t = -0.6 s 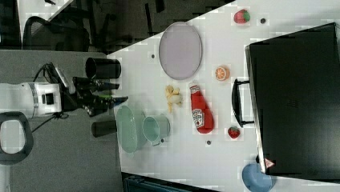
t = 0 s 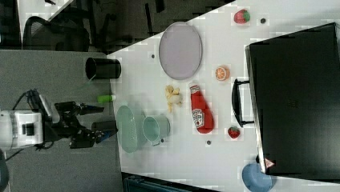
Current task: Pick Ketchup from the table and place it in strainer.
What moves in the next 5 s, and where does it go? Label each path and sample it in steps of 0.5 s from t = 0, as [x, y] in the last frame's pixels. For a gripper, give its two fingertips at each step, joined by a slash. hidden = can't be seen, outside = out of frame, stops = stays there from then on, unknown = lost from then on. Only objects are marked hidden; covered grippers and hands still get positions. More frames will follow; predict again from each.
red ketchup bottle: [201, 109] [201, 109] [201, 109] [201, 109] [201, 109] [198, 109] [185, 110] [137, 106] [119, 120] [111, 129] [120, 130]
black robot gripper: [104, 109]/[117, 130] [138, 110]/[148, 123] [171, 112]/[178, 116] [188, 107]/[194, 109] [197, 108]/[202, 111] [201, 112]/[205, 113] [190, 113]/[193, 115] [139, 112]/[143, 113] [121, 126]/[124, 127] [107, 132]/[111, 135] [102, 122]/[108, 132]

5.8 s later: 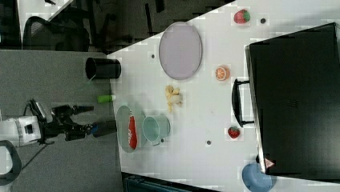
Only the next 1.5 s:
black robot gripper: [94, 108]/[104, 127] [105, 109]/[115, 130] [117, 109]/[127, 133] [123, 109]/[133, 134]

